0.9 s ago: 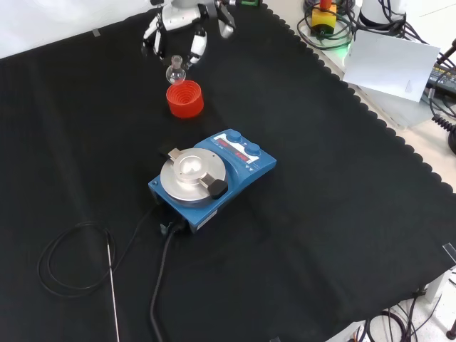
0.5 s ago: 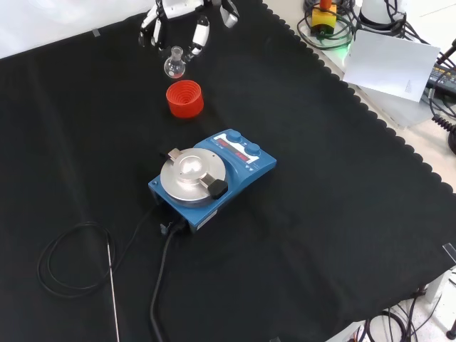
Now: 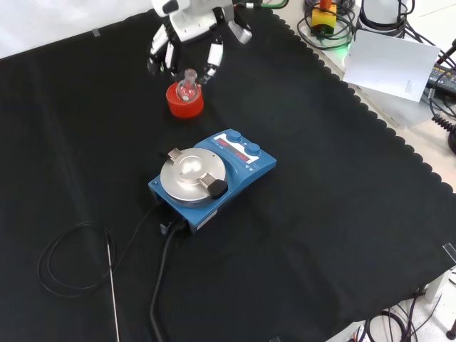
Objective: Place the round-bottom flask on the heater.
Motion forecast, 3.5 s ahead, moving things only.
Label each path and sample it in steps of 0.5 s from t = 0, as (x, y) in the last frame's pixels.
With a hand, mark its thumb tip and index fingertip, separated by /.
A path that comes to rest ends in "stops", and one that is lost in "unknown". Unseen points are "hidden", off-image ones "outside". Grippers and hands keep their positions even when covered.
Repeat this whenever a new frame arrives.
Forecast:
clear glass round-bottom flask: (187, 88) (179, 102) (180, 135) (191, 151) (192, 155) (192, 158) (190, 160) (190, 161)
five-fingered robot hand: (199, 83)/(177, 78) (192, 96)/(169, 93) (195, 130)/(170, 128) (204, 145)/(179, 145) (205, 148)/(179, 148) (205, 145)/(175, 146) (205, 139)/(167, 141) (204, 135)/(161, 137)

